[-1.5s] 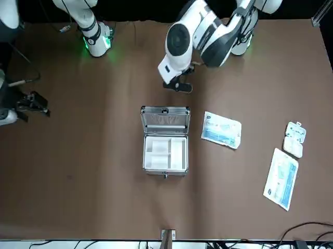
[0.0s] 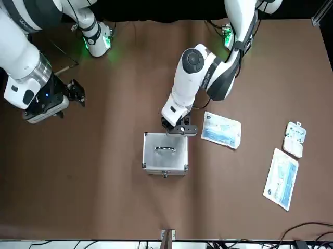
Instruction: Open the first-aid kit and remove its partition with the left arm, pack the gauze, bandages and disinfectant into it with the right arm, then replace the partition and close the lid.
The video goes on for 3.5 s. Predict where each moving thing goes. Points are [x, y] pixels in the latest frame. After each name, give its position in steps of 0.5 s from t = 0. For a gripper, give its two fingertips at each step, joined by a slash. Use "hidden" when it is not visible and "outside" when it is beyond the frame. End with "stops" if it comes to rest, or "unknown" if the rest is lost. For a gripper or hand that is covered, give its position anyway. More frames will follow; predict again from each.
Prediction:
left gripper: [57, 115]/[62, 118] [56, 115]/[61, 118] [55, 116]/[60, 119] [55, 115]/[61, 118] [56, 115]/[62, 118] [64, 112]/[70, 115] [67, 110]/[73, 113] [57, 110]/[62, 113]
right gripper: [171, 135]/[189, 136] [189, 128]/[210, 130] [209, 121]/[232, 123] [242, 114]/[266, 116] [275, 106]/[301, 109] [292, 99]/[317, 104] [301, 96]/[326, 101] [302, 96]/[326, 99]

